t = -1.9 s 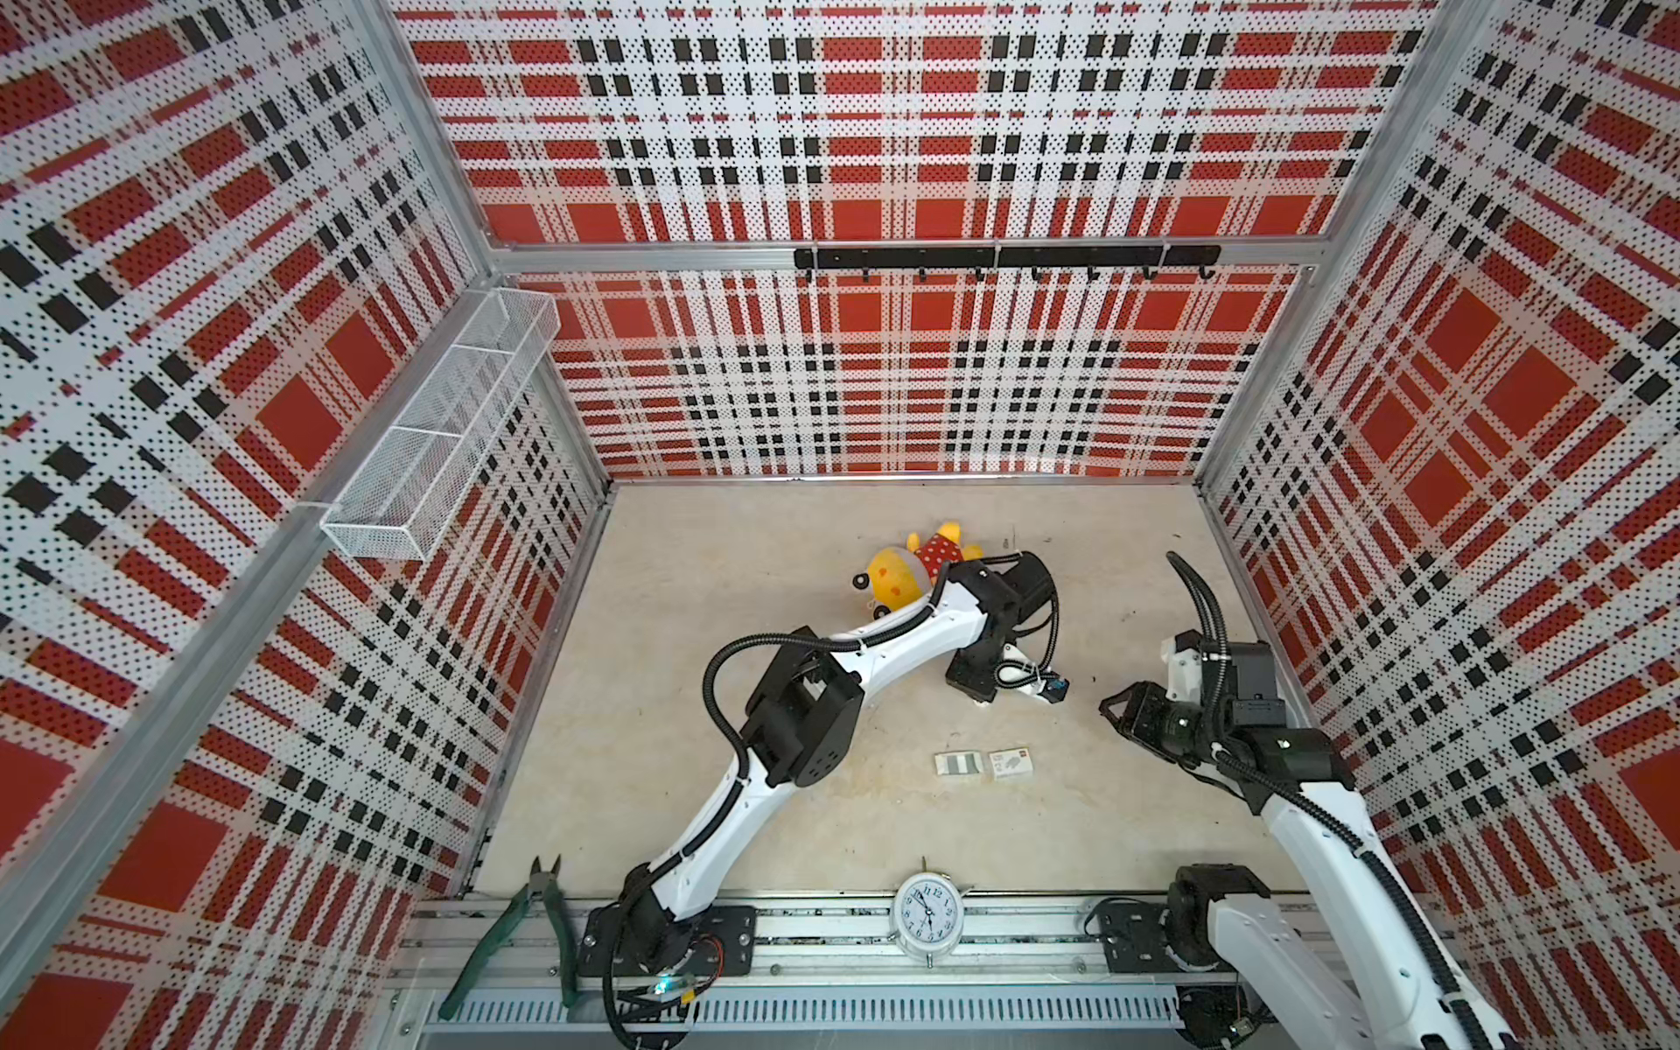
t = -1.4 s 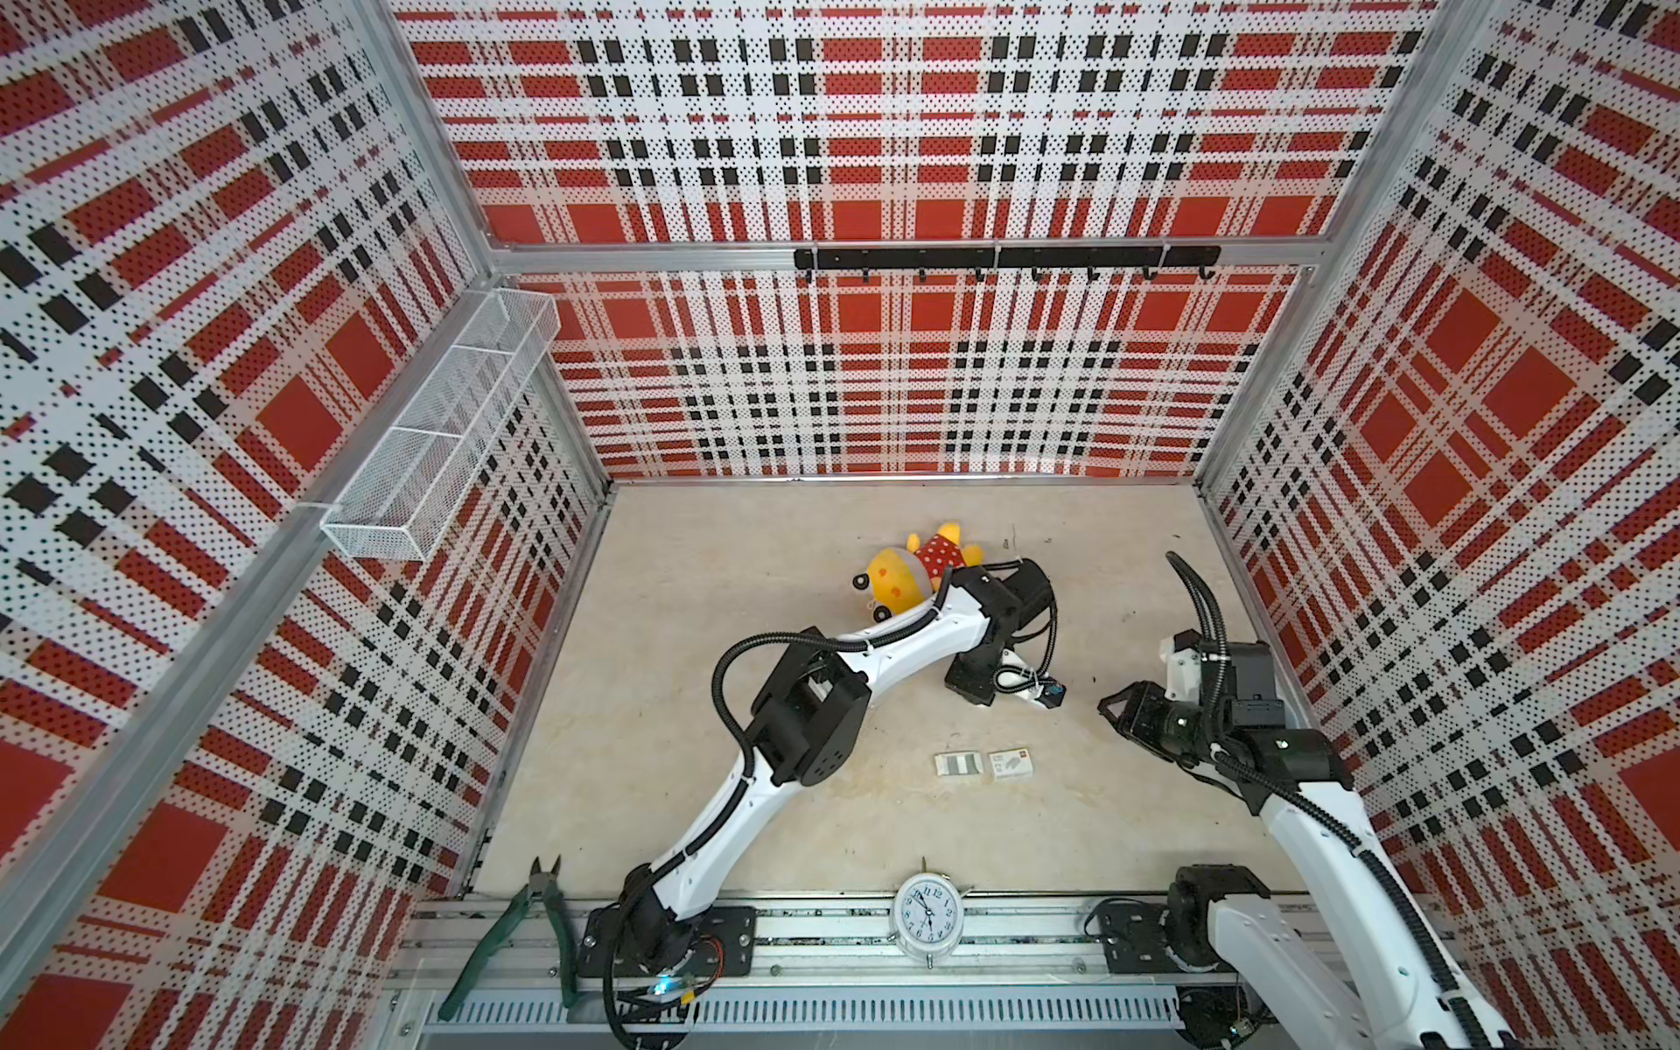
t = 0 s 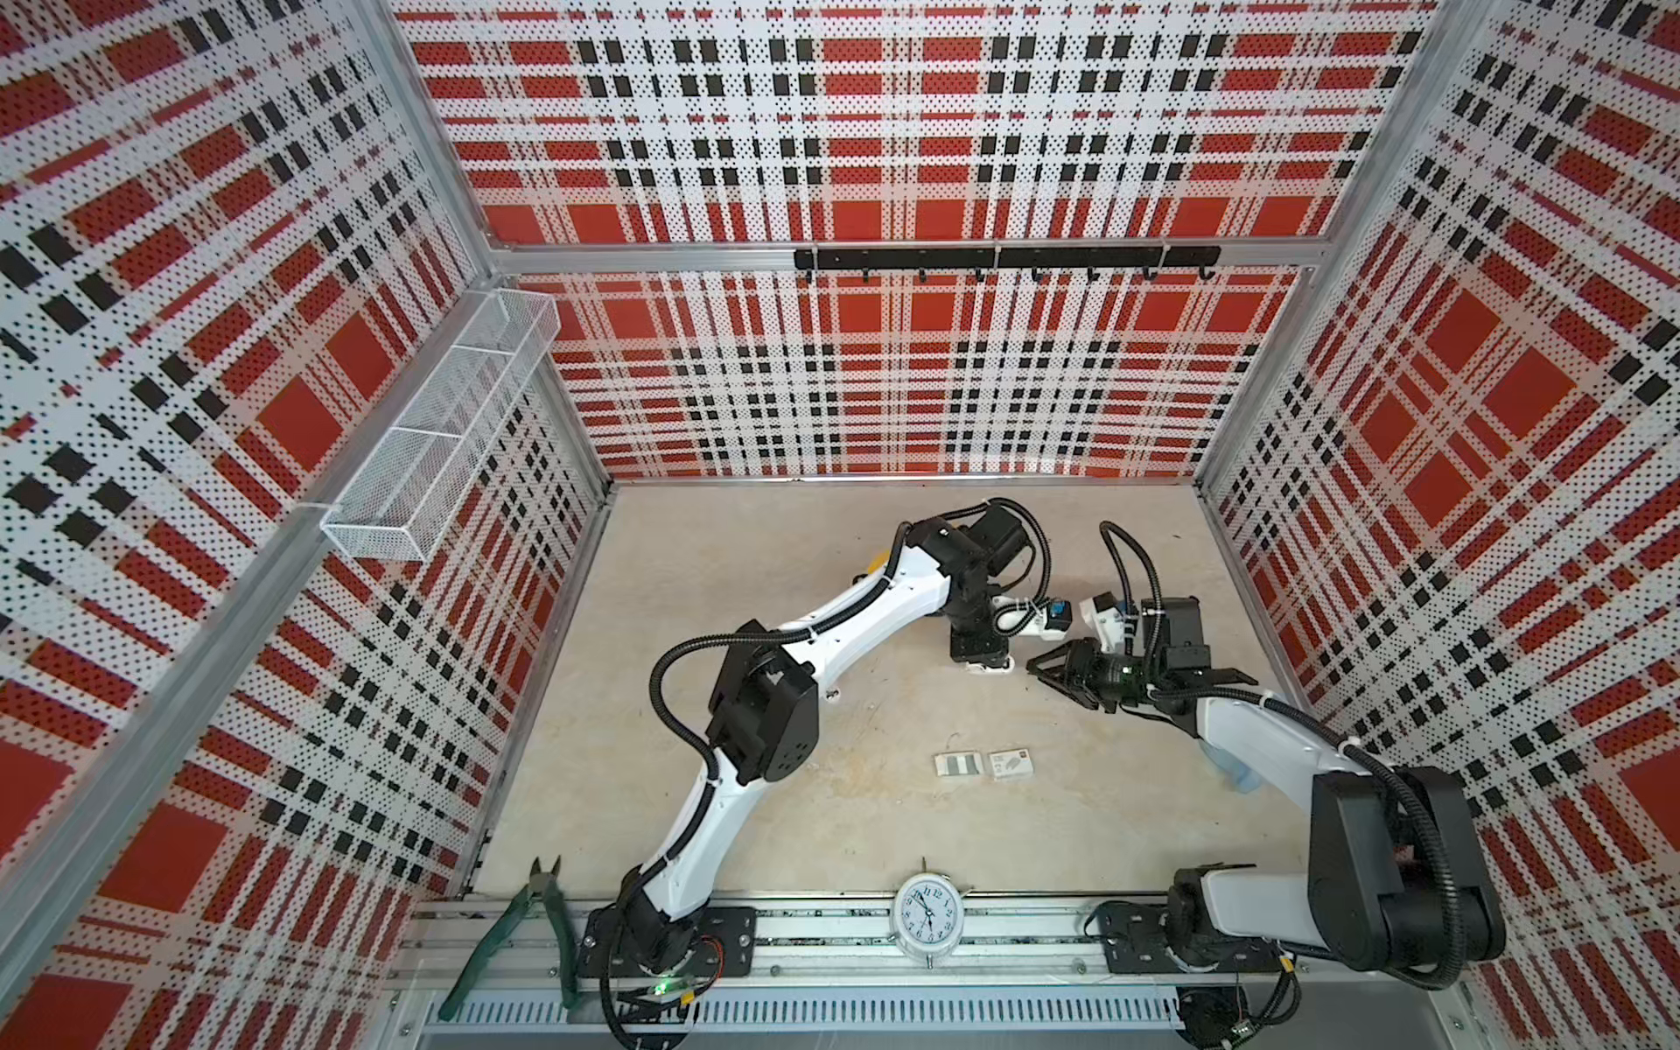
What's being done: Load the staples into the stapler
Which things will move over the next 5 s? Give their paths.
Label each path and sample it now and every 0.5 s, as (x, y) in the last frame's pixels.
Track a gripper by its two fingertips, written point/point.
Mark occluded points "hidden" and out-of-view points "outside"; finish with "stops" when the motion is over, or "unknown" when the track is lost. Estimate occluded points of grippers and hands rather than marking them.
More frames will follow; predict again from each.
small pink and white stapler: (987, 664) (1000, 669) (1006, 657) (1012, 646) (1011, 644) (1008, 646) (1018, 654) (1017, 657) (1016, 660) (1022, 660) (1032, 656)
robot's left gripper: (999, 651)/(999, 665) (1013, 653)/(1013, 667) (1015, 645)/(1017, 658) (1038, 618)/(1042, 631) (1032, 603)/(1036, 616) (1029, 618)/(1031, 629) (1041, 623)/(1042, 633) (1046, 630)/(1046, 640) (1047, 629)/(1047, 640) (1044, 620)/(1046, 644) (1023, 607)/(1028, 633)
robot's right gripper: (1029, 665)/(1039, 674) (1020, 659)/(1026, 665) (1017, 659)/(1022, 665) (1009, 658)/(1014, 664) (1047, 666)/(1057, 676) (1047, 649)/(1059, 647) (1023, 662)/(1034, 656) (1010, 663)/(1016, 658) stops

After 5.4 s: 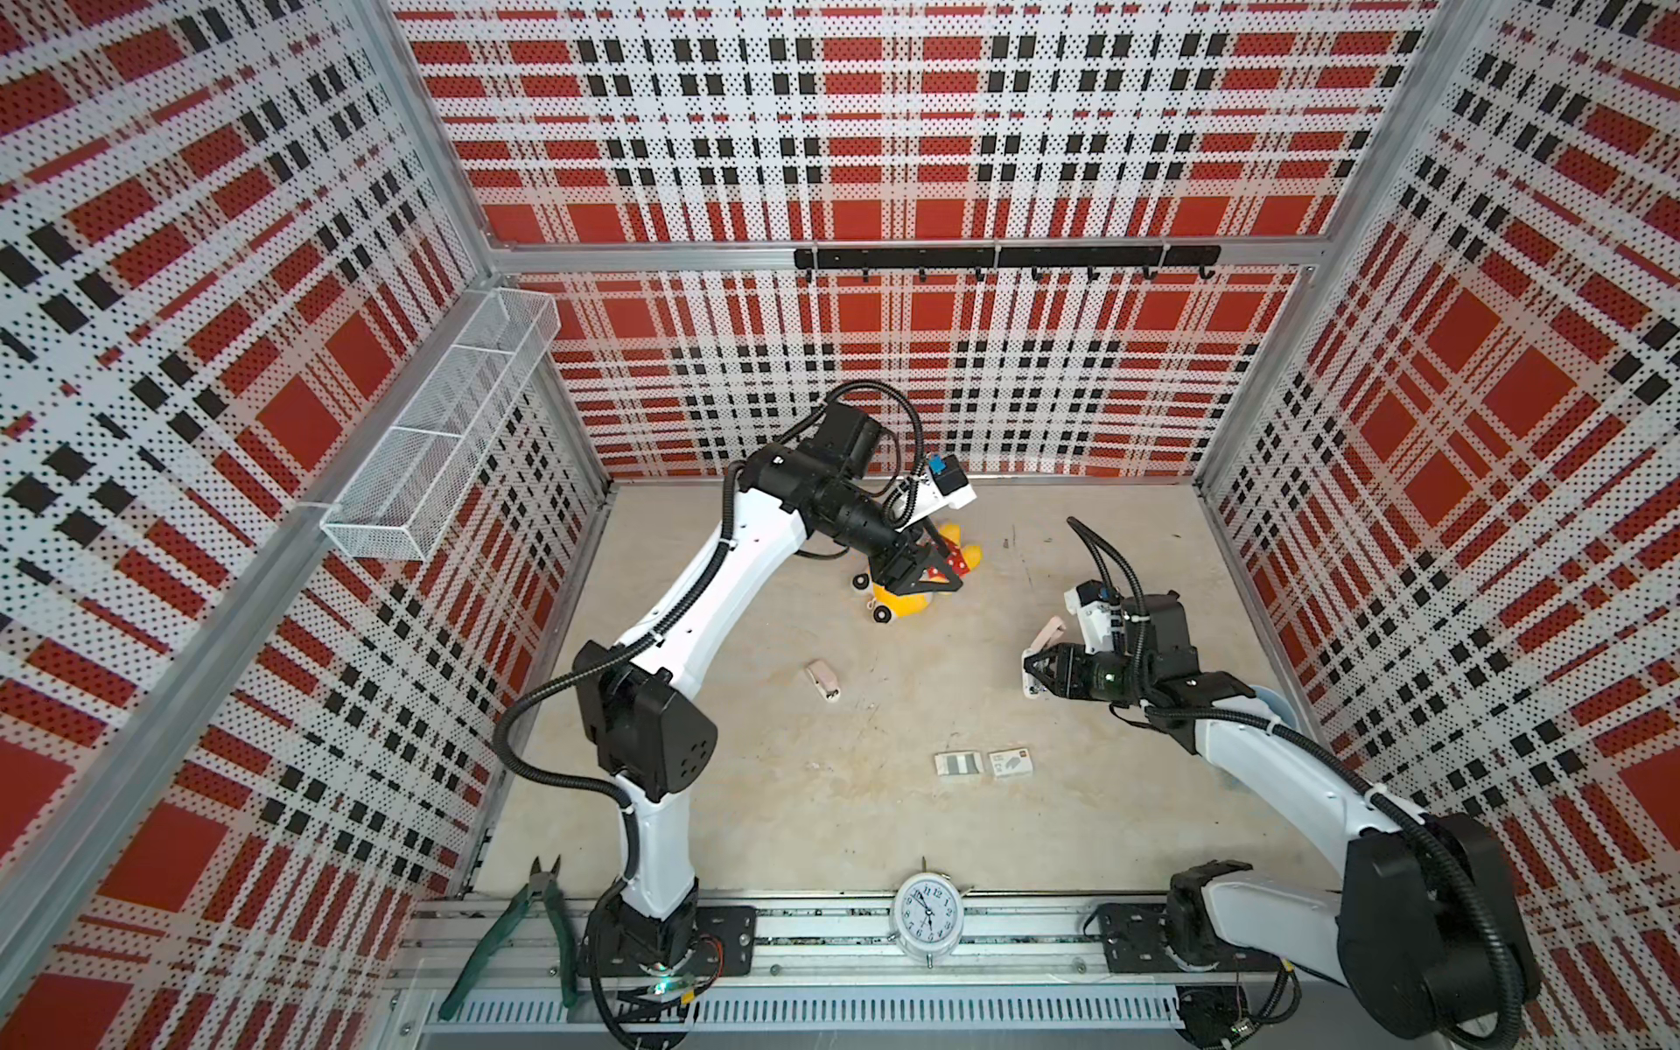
robot's left gripper: (949, 556)/(958, 587) (865, 597)/(872, 631) (835, 629)/(836, 665) (834, 643)/(827, 677) (833, 651)/(823, 683) (829, 659)/(818, 689) (835, 657)/(822, 688) (836, 666)/(823, 696) stops
robot's right gripper: (1026, 664)/(1037, 666) (1037, 667)/(1051, 669) (1039, 666)/(1053, 668) (1033, 669)/(1064, 671) (1039, 646)/(1075, 648) stops

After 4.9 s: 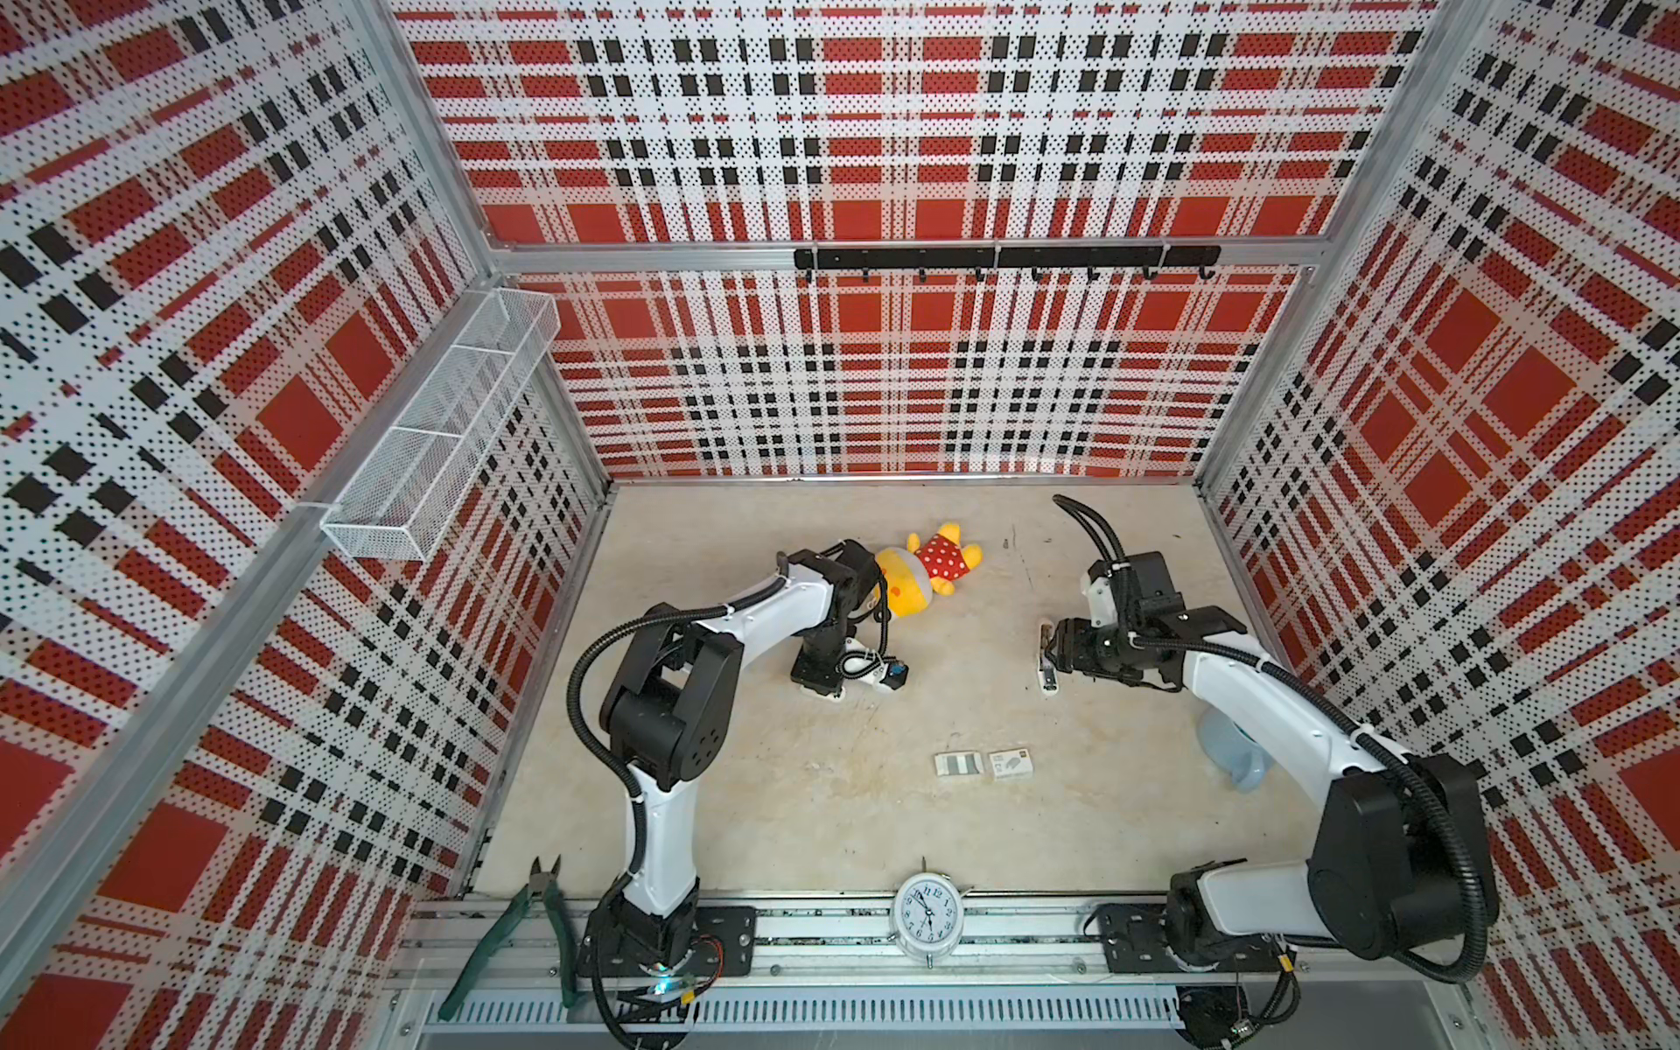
small pink and white stapler: (824, 682) (864, 654) (935, 651) (950, 659) (959, 649) (964, 631) (974, 631) (988, 642) stops
robot's left gripper: (828, 679)/(823, 692) (871, 643)/(869, 656) (943, 636)/(943, 650) (957, 644)/(957, 659) (973, 619)/(975, 633) (983, 606)/(986, 620) (990, 607)/(993, 618) (1009, 626)/(1011, 637) (1009, 628)/(1011, 638) (987, 598)/(993, 621) (910, 554)/(930, 584)
robot's right gripper: (1047, 653)/(1081, 658) (1025, 646)/(1052, 651) (981, 648)/(996, 650) (979, 653)/(991, 654) (979, 661)/(990, 663) (984, 671)/(1004, 673) (991, 668)/(1010, 655) (984, 661)/(994, 649) (983, 659)/(987, 650) (979, 654)/(985, 649) (981, 645)/(991, 643)

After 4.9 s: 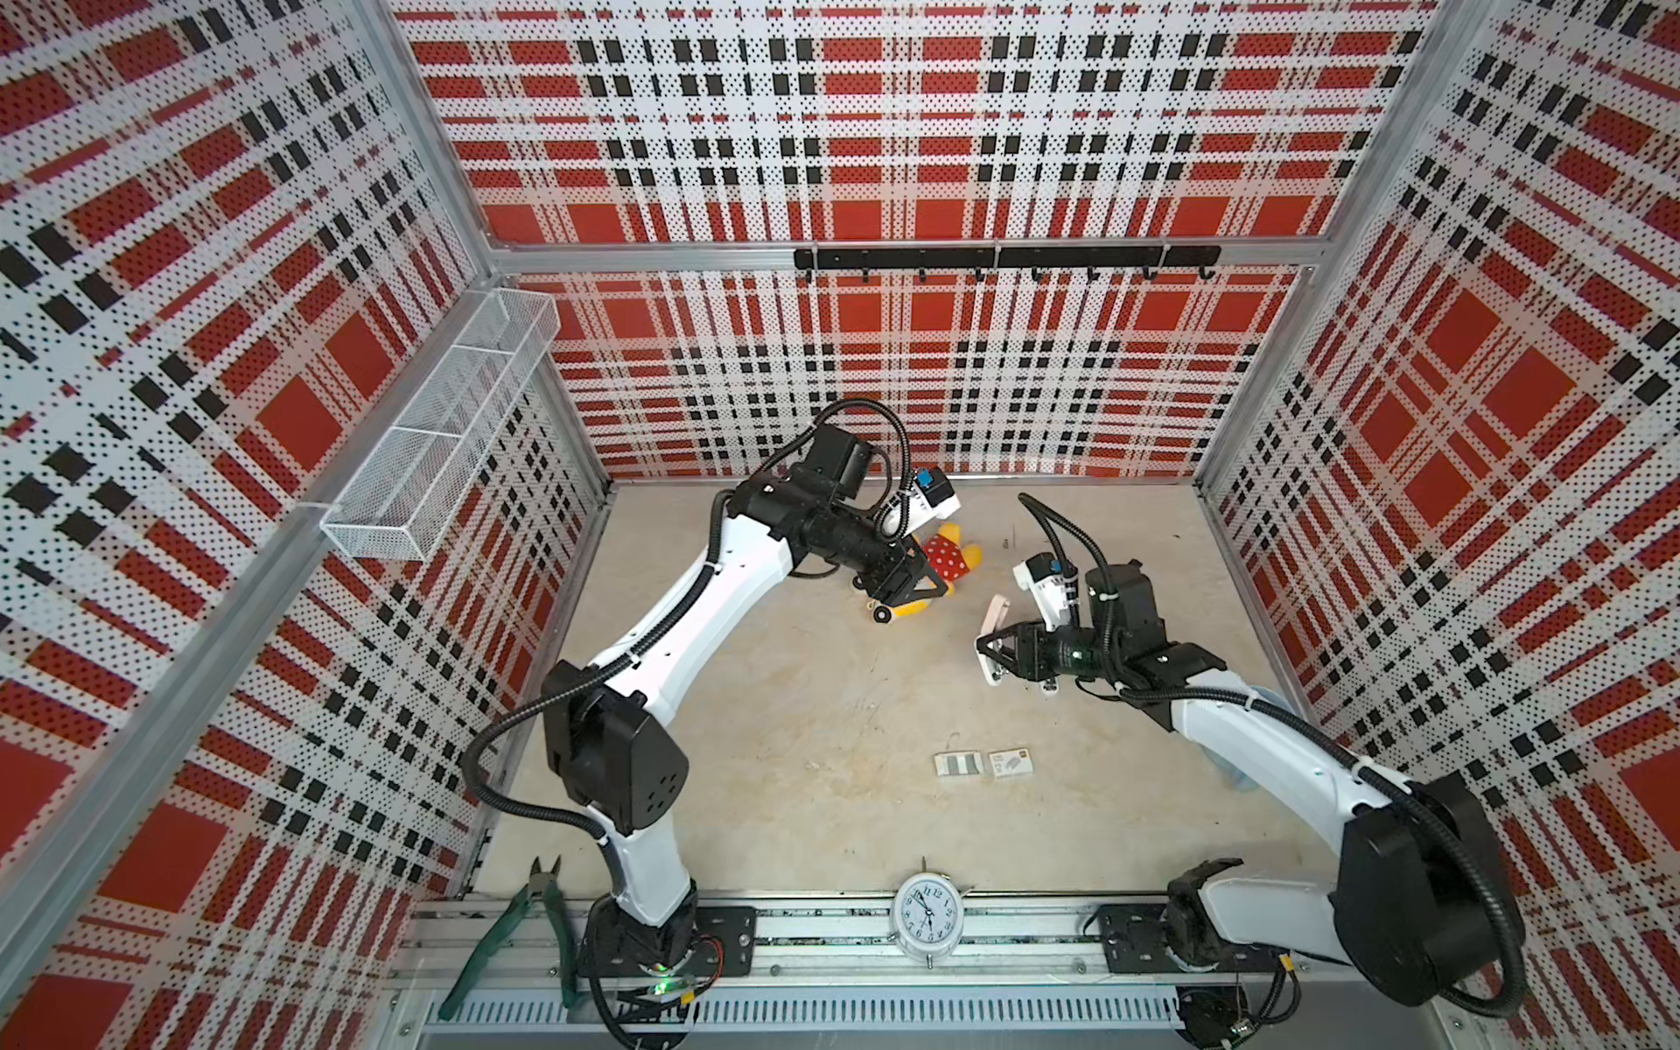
robot's left gripper: (925, 560)/(942, 589) (889, 568)/(911, 599) (893, 576)/(916, 606) (879, 561)/(903, 588) stops
robot's right gripper: (979, 645)/(989, 643) (982, 651)/(995, 651) (971, 658)/(984, 658) (964, 663)/(985, 662) (971, 658)/(991, 656) (962, 719)/(975, 717) (951, 754)/(961, 753) stops

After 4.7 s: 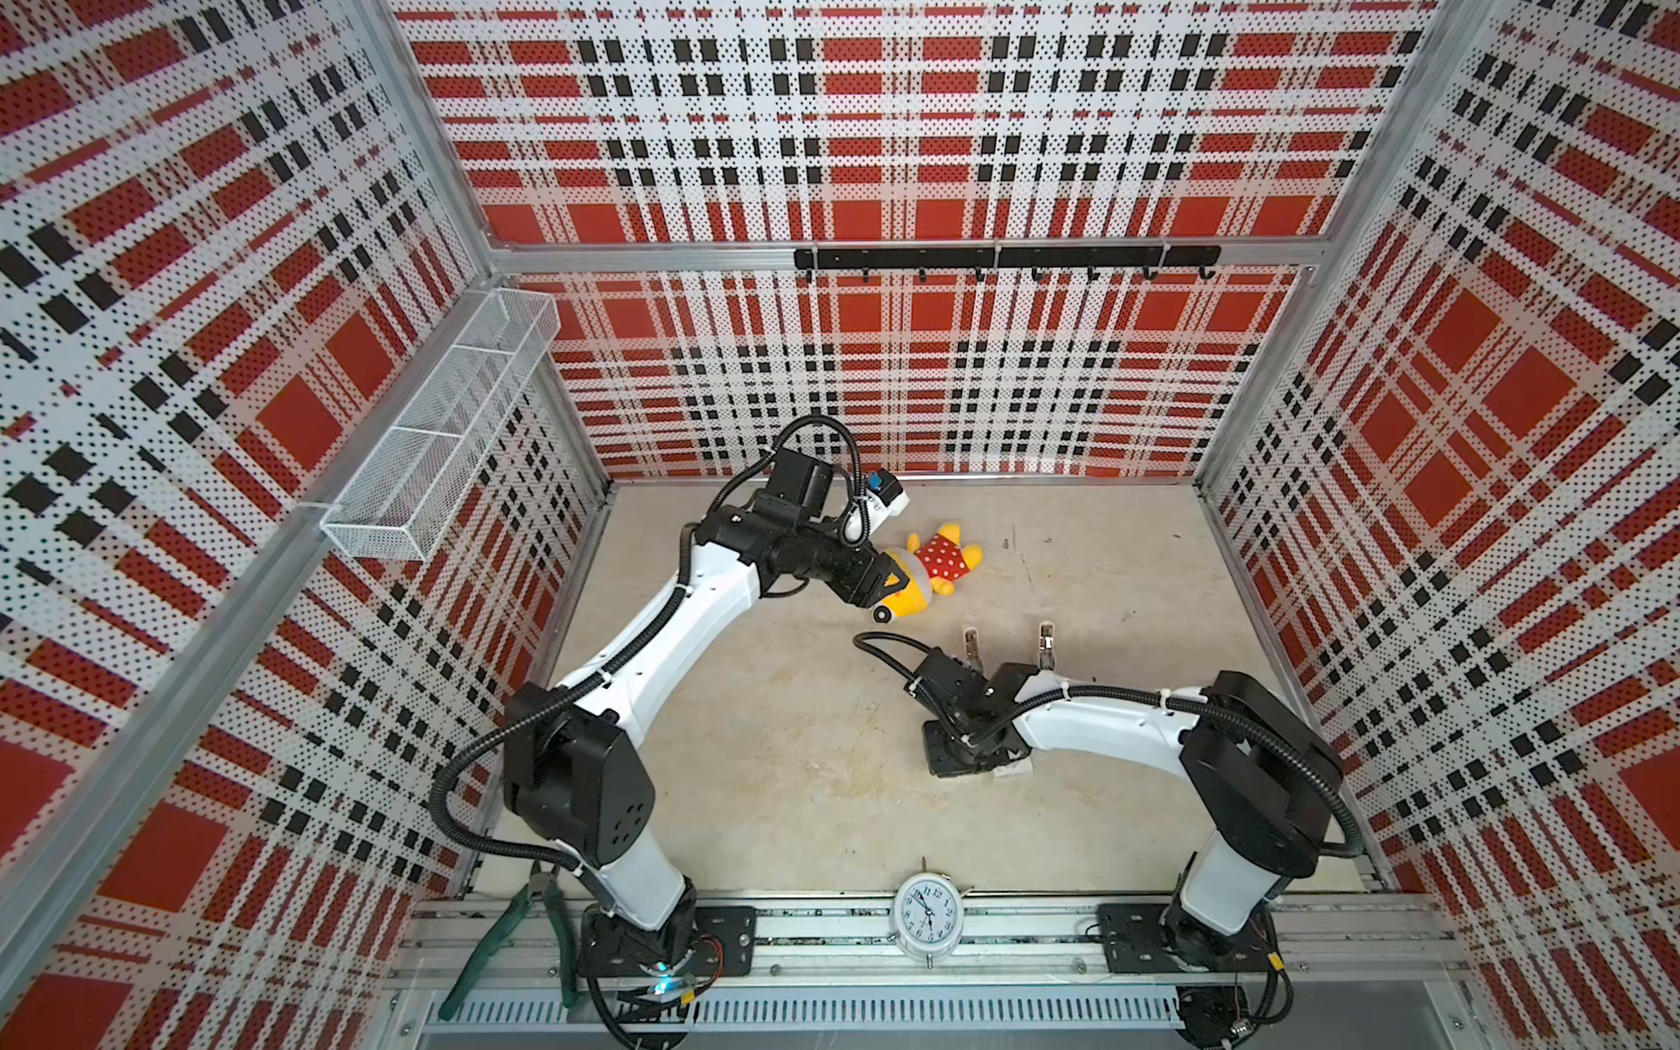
robot's left gripper: (878, 559)/(904, 582) (879, 562)/(905, 585) (879, 562)/(905, 585) (879, 562)/(905, 585) (879, 563)/(906, 585) (881, 563)/(907, 585) (881, 564)/(907, 585) (881, 564)/(907, 585) (882, 564)/(908, 585) (873, 557)/(900, 578) (847, 539)/(875, 557)
robot's right gripper: (943, 762)/(954, 760) (942, 760)/(953, 759) (944, 762)/(956, 760) (947, 767)/(959, 765) (948, 766)/(959, 765) (948, 766)/(959, 764) (949, 765)/(957, 763) (949, 759)/(956, 758) (948, 754)/(956, 752) (948, 723)/(957, 721) (983, 676)/(993, 675)

